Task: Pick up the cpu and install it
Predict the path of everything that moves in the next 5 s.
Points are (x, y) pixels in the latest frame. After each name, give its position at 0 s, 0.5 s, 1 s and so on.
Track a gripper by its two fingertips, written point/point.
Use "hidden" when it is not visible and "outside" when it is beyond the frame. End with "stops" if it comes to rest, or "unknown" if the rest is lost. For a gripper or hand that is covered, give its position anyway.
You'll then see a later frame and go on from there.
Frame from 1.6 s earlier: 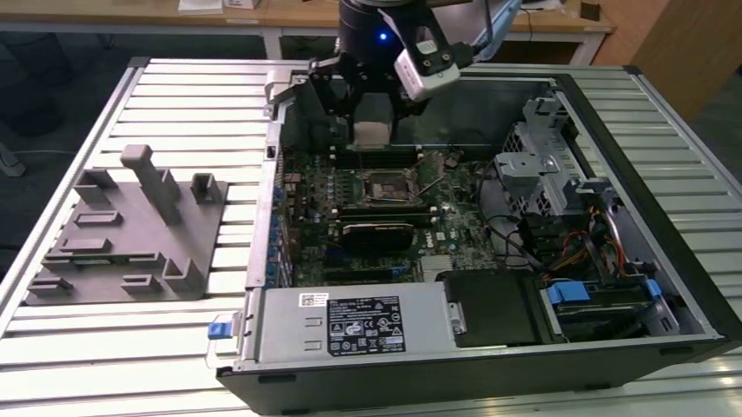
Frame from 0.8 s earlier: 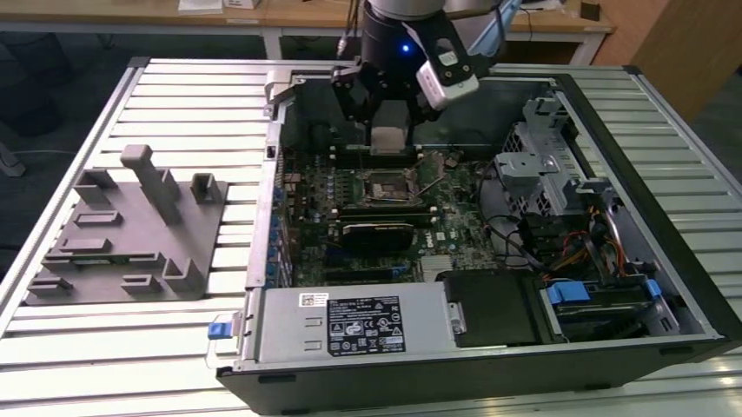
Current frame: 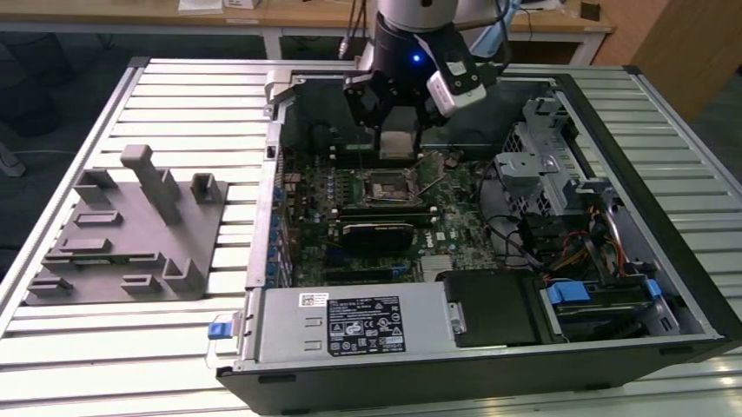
silver square cpu: (397, 145) (397, 148) (397, 151) (396, 155) (396, 158) (395, 161) (395, 164) stops
gripper: (412, 146)/(378, 145) (412, 149)/(380, 149) (412, 153)/(380, 153) (411, 155)/(379, 155) (410, 158)/(379, 159) (409, 162)/(379, 162) (408, 166)/(378, 167) stops

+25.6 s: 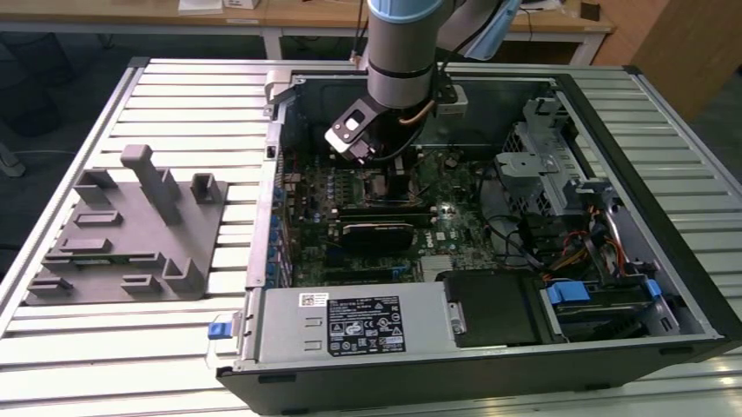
gripper: (391, 200)/(387, 177) (391, 200)/(387, 176) (391, 198)/(387, 173) (391, 196)/(388, 172) (391, 196)/(388, 172) (391, 194)/(388, 175) (390, 189)/(389, 181) stops

